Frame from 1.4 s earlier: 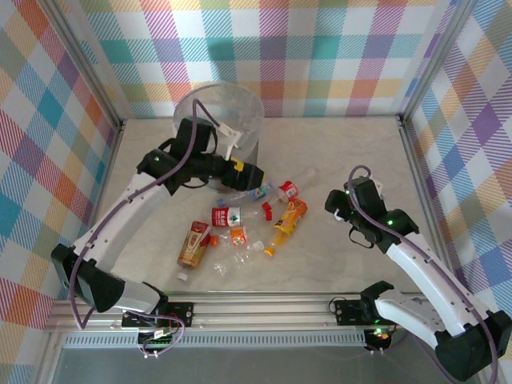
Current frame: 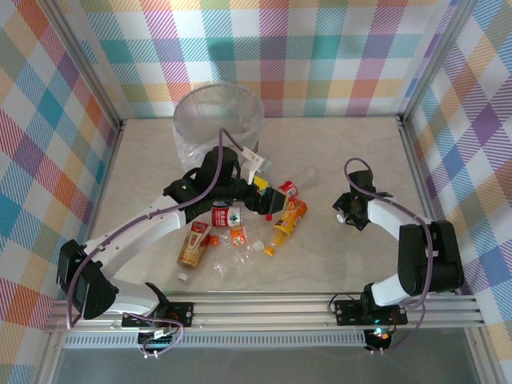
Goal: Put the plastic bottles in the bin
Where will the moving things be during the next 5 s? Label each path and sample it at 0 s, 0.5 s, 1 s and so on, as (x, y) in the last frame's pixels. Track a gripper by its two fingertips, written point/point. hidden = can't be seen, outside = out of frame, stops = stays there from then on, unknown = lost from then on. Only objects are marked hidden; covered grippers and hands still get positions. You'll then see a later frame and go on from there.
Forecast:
clear unlabelled bottle: (359, 199) (343, 193) (327, 186) (310, 179) (304, 182) (302, 183) (297, 181) (281, 155) (249, 119) (226, 99) (221, 106)
robot's left gripper: (269, 184)/(288, 199) (271, 186)/(290, 199) (282, 177)/(302, 181) (286, 169)/(306, 168) (296, 172)/(312, 169) (304, 171)/(313, 169) (299, 169)/(308, 170) (282, 139)/(293, 142) (250, 100)/(263, 105) (210, 73)/(226, 78) (211, 84)/(225, 87)
robot's right gripper: (344, 207)/(358, 219) (347, 203)/(359, 212) (323, 190)/(337, 192) (301, 199)/(314, 196) (296, 204)/(308, 200) (295, 205)/(308, 201) (289, 209)/(310, 200) (294, 204)/(319, 193) (304, 195)/(330, 182) (304, 196)/(330, 183) (306, 198)/(332, 186)

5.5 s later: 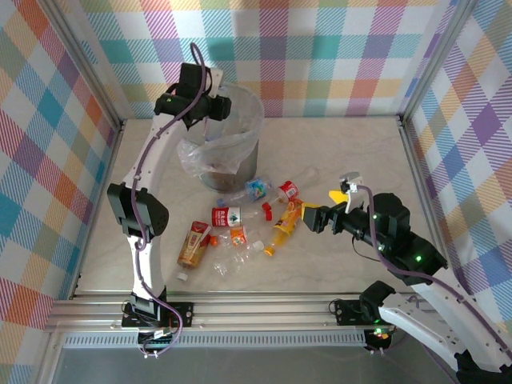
clear unlabelled bottle: (215, 113) (212, 123) stops
yellow-orange juice bottle: (286, 225) (286, 225) (286, 225) (286, 225) (286, 225) (286, 225) (285, 225) (288, 225) (287, 224) (286, 217) (286, 209)
robot's left gripper: (212, 101)/(226, 105) (208, 110)/(226, 116) (205, 110)/(227, 116) (195, 102)/(225, 110) (220, 155)/(240, 167) (224, 178)/(241, 190) (229, 178)/(245, 190) (221, 181)/(239, 194) (222, 181)/(240, 193) (230, 178)/(248, 186) (244, 162)/(260, 168)
robot's right gripper: (306, 202)/(331, 191) (303, 202)/(328, 192) (302, 203)/(328, 193) (304, 202)/(330, 194) (304, 213)/(327, 216) (292, 227)/(313, 233) (277, 227)/(299, 233) (276, 228)/(294, 232) (276, 226)/(291, 228) (283, 227)/(297, 227) (283, 218)/(297, 215)

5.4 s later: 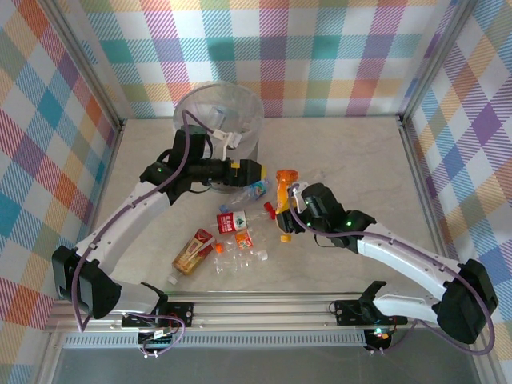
yellow-orange juice bottle: (286, 202) (276, 194) (274, 194) (273, 193) (273, 188) (260, 144) (235, 104) (217, 92) (226, 116) (225, 124) (224, 131)
robot's left gripper: (250, 170)/(266, 173) (254, 170)/(271, 170) (267, 170)/(282, 170) (272, 171)/(285, 171) (272, 167)/(282, 168) (260, 119)/(271, 121) (216, 67)/(232, 67) (206, 70)/(224, 73) (222, 100)/(237, 103) (224, 118)/(242, 121) (218, 113)/(244, 117)
robot's right gripper: (281, 214)/(295, 208) (271, 205)/(284, 197) (270, 206)/(282, 197) (270, 206)/(282, 197) (267, 205)/(284, 193) (276, 203)/(299, 187) (281, 201)/(305, 183) (284, 204)/(309, 187) (284, 204)/(309, 189) (282, 202)/(308, 190) (289, 198)/(318, 196)

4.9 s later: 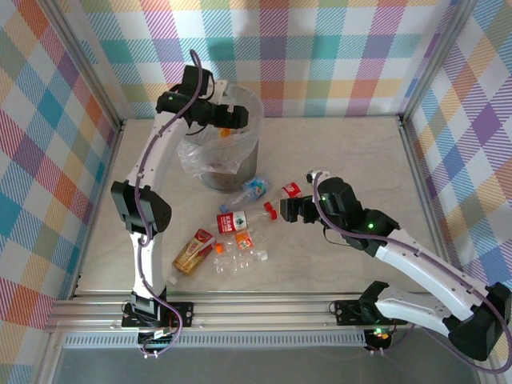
Coca-Cola bottle: (295, 189) (295, 189) (295, 189) (295, 189) (302, 185) (306, 181) (301, 180) (294, 180) (287, 179) (286, 178) (254, 137)
robot's left gripper: (220, 116)/(245, 119) (213, 109)/(238, 115) (240, 164)/(259, 174) (245, 168)/(263, 179) (245, 169)/(263, 179) (245, 169)/(263, 179) (253, 163)/(271, 163) (264, 155)/(280, 152) (280, 156)/(291, 155) (281, 154)/(290, 154) (267, 124)/(277, 127)
robot's right gripper: (287, 199)/(315, 194) (302, 191)/(328, 198) (293, 196)/(313, 203) (283, 187)/(302, 196) (288, 186)/(305, 195) (296, 183)/(310, 190) (294, 170)/(309, 171) (284, 186)/(296, 181) (281, 193)/(293, 188) (280, 195)/(295, 188) (286, 198)/(305, 187)

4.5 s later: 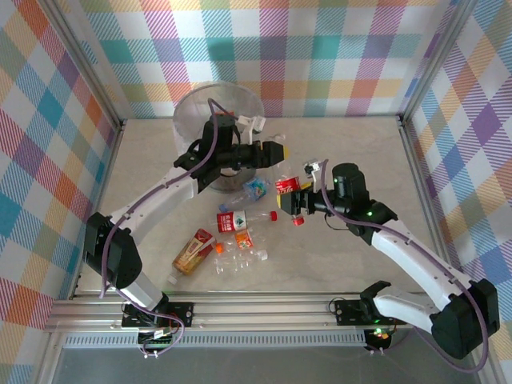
Coca-Cola bottle: (286, 178) (254, 137) (222, 96) (199, 93) (198, 102) (204, 116) (207, 122) (212, 125) stops
robot's left gripper: (281, 154)/(290, 153) (266, 123)/(277, 126) (209, 71)/(225, 75) (183, 66)/(202, 71) (188, 78)/(205, 82) (198, 94)/(213, 98) (202, 102)/(219, 105) (197, 101)/(225, 105) (194, 96)/(223, 100) (210, 163)/(234, 173) (220, 217)/(242, 230)
robot's right gripper: (280, 195)/(295, 188) (286, 198)/(305, 187) (296, 191)/(318, 179) (296, 191)/(316, 177) (295, 192)/(315, 179) (296, 190)/(318, 179) (297, 189)/(320, 180) (297, 190)/(320, 182) (296, 192)/(319, 183) (290, 207)/(309, 197) (295, 228)/(310, 214)

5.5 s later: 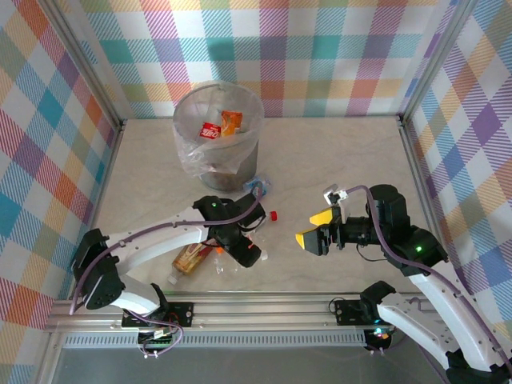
clear bottle with white cap: (239, 261) (239, 261) (239, 263) (239, 267) (241, 265) (270, 243) (274, 170) (247, 98) (216, 95) (207, 103) (208, 109)
robot's left gripper: (232, 238)/(251, 257) (232, 249)/(248, 269) (229, 257)/(246, 277) (224, 267)/(240, 284) (230, 268)/(243, 280) (261, 249)/(273, 260) (268, 186)/(281, 193) (241, 114)/(257, 118) (207, 106)/(224, 109) (192, 113)/(210, 117) (188, 115)/(211, 121)
robot's right gripper: (297, 233)/(312, 217) (298, 233)/(312, 218) (298, 233)/(312, 218) (299, 234)/(313, 218) (299, 234)/(313, 219) (300, 229)/(313, 212) (304, 209)/(321, 193) (300, 197)/(319, 182) (297, 193)/(318, 179) stops

